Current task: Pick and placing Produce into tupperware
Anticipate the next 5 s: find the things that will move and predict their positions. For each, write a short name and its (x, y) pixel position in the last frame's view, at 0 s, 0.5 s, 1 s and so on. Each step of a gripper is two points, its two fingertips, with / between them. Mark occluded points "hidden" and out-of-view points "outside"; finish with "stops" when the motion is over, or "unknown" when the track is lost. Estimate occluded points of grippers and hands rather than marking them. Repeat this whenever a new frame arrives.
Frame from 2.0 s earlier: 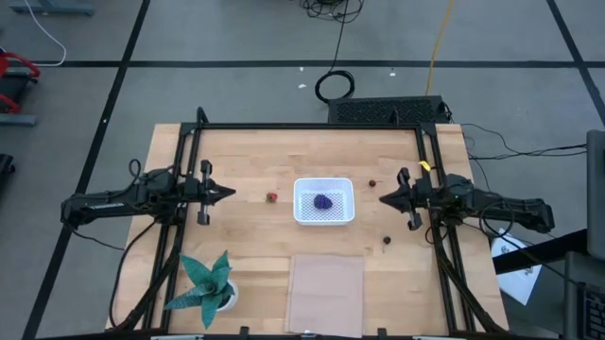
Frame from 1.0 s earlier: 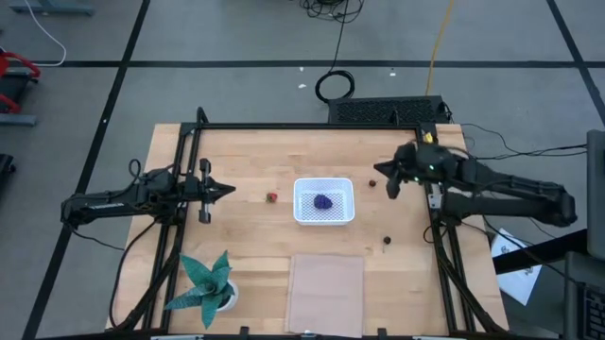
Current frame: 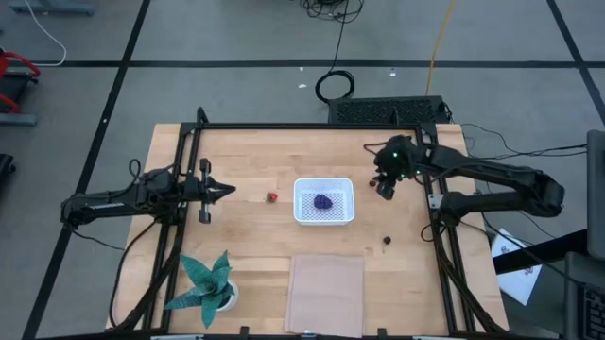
robot's right gripper: (372, 177)/(375, 171) (370, 184)/(374, 166) (369, 191)/(372, 173) (362, 186)/(368, 169) (365, 178)/(376, 166) (366, 187)/(374, 173) (367, 189)/(374, 174) (366, 190)/(372, 175) (367, 189)/(372, 177) (369, 185)/(371, 180) (370, 183)/(371, 179)

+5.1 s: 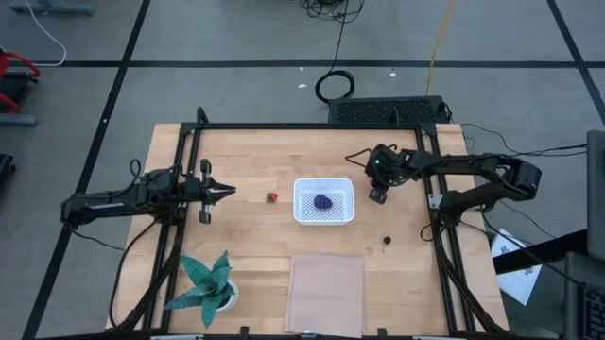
small red cherry: (372, 182) (370, 181) (366, 181) (361, 180) (356, 180) (352, 183) (354, 188) (354, 190) (354, 190) (354, 190) (348, 193)
robot's right gripper: (370, 182)/(371, 178) (366, 179)/(368, 175) (358, 179)/(360, 175) (359, 179)/(360, 174) (354, 182)/(354, 177) (350, 186)/(350, 181) (352, 190)/(352, 185) (352, 191)/(352, 186) (352, 191)/(352, 186) (352, 191)/(352, 186) (346, 195)/(345, 190)

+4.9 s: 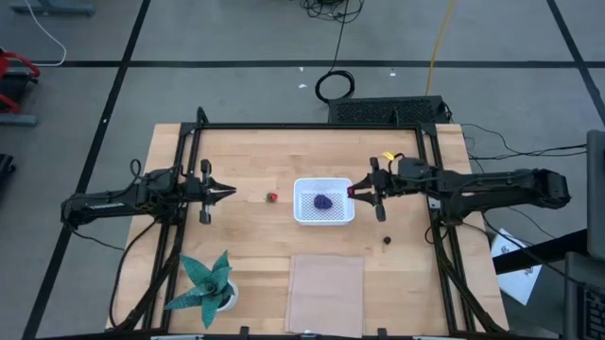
small red cherry: (351, 192) (338, 199) (333, 202) (333, 201) (332, 201) (331, 202) (332, 206) (332, 208) stops
robot's right gripper: (348, 194)/(348, 189) (335, 200)/(334, 195) (327, 206)/(327, 201) (334, 203)/(333, 198) (334, 200)/(333, 196) (332, 201)/(331, 196) (333, 204)/(332, 199) (333, 207)/(332, 202) stops

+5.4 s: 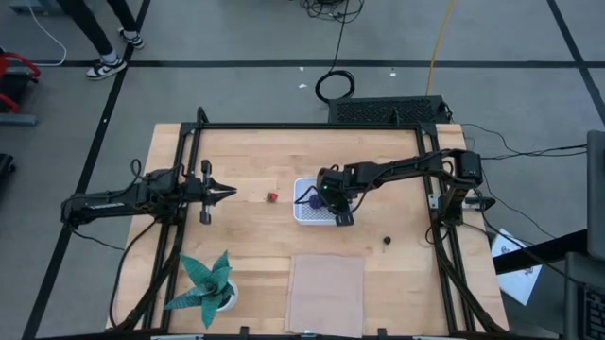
robot's right gripper: (330, 212)/(329, 205) (329, 212)/(328, 203) (330, 197)/(330, 195) (350, 188)/(350, 188) (365, 184)/(365, 184) (370, 191)/(370, 191) stops

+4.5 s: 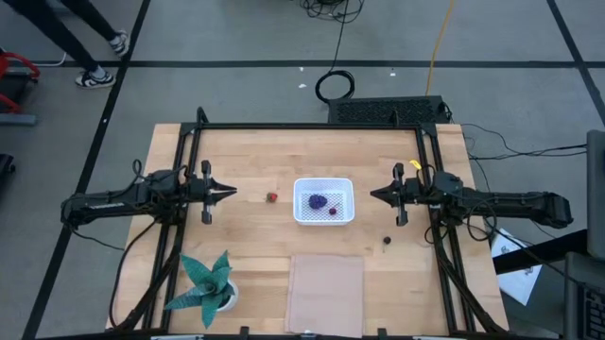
robot's left gripper: (237, 190)/(237, 192) (237, 189)/(237, 192) (237, 189)/(237, 192) (237, 189)/(237, 192) (237, 189)/(237, 192) (237, 190)/(237, 192) (237, 190)/(237, 192) (237, 190)/(237, 192) (237, 190)/(237, 192) (237, 189)/(237, 191) (237, 172)/(238, 174)

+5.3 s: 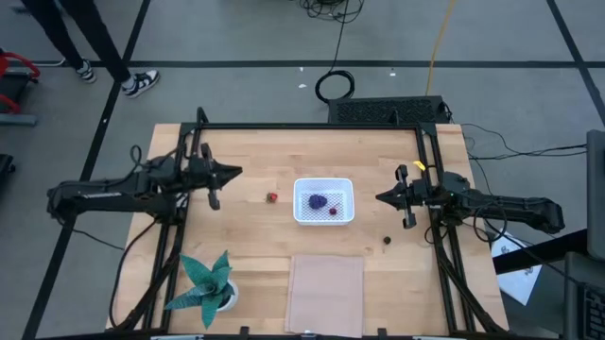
robot's left gripper: (243, 168)/(244, 171) (254, 164)/(254, 167) (257, 159)/(257, 160) (256, 163)/(257, 165) (253, 166)/(253, 169) (256, 170)/(256, 173) (257, 173)/(257, 178) (258, 169)/(258, 189) (258, 167)/(261, 189) (273, 172)/(276, 193) (268, 178)/(272, 198)

